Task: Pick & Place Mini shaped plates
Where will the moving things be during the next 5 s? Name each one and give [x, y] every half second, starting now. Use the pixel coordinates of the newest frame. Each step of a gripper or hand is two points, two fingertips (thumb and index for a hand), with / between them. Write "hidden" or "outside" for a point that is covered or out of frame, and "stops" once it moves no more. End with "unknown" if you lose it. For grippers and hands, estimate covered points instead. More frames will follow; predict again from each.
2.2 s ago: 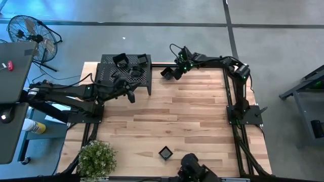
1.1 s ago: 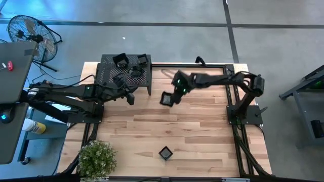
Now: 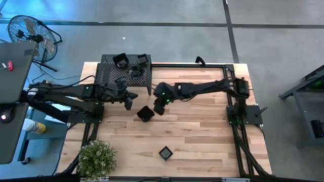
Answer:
larger black square plate: [145, 114] [145, 114] [145, 114] [146, 112] [142, 98] [129, 71] [120, 55] [120, 57] stops
robot's left gripper: [138, 95]/[138, 95] [139, 106]/[139, 106] [141, 107]/[144, 109] [141, 112]/[142, 113] [139, 93]/[139, 93] [115, 58]/[115, 58] [115, 55]/[115, 55] [113, 55]/[114, 56] stops
robot's right gripper: [153, 105]/[154, 103] [172, 99]/[172, 98] [184, 93]/[184, 93] stops

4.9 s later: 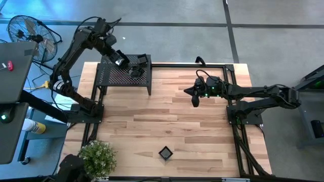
small black square plate: [166, 153] [166, 153] [166, 153] [166, 153] [166, 153] [166, 153] [166, 153] [166, 153] [166, 153] [163, 142] [153, 92]
robot's left gripper: [112, 54]/[114, 56] [113, 56]/[113, 56] [114, 55]/[114, 55] [114, 57]/[116, 58] [123, 61]/[124, 61] [148, 91]/[148, 91] [160, 121]/[160, 121] [162, 136]/[164, 139] [162, 149]/[164, 151] [161, 147]/[161, 147] [157, 95]/[157, 95]
robot's right gripper: [184, 91]/[184, 91] [184, 90]/[184, 90] [184, 90]/[184, 90] [184, 90]/[184, 90] [184, 91]/[184, 91] [183, 93]/[183, 93] [183, 98]/[183, 98] [182, 103]/[182, 103] stops

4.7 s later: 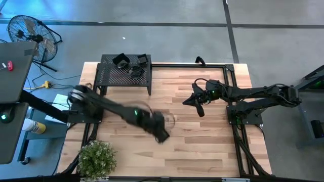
small black square plate: [162, 136] [146, 62] [144, 57] [141, 51] [140, 49] [142, 59] stops
robot's left gripper: [161, 134]/[161, 134] [146, 68]/[146, 68] [139, 53]/[139, 53] [140, 55]/[140, 55] [138, 56]/[140, 55] [135, 56]/[135, 56] [144, 75]/[144, 75] [120, 85]/[120, 85] [126, 93]/[126, 93] stops
robot's right gripper: [183, 103]/[183, 103] [182, 102]/[182, 102] [182, 99]/[182, 99] [182, 99]/[182, 99] [182, 99]/[182, 99] [182, 99]/[182, 99] [183, 93]/[183, 93] [195, 93]/[195, 93] [208, 85]/[208, 85] [207, 86]/[207, 86] [205, 89]/[205, 89]

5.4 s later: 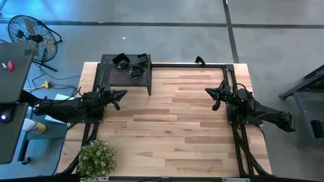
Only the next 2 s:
human hand: outside outside [0, 156]/[5, 146] [0, 122]/[6, 110] [0, 120]/[2, 107]

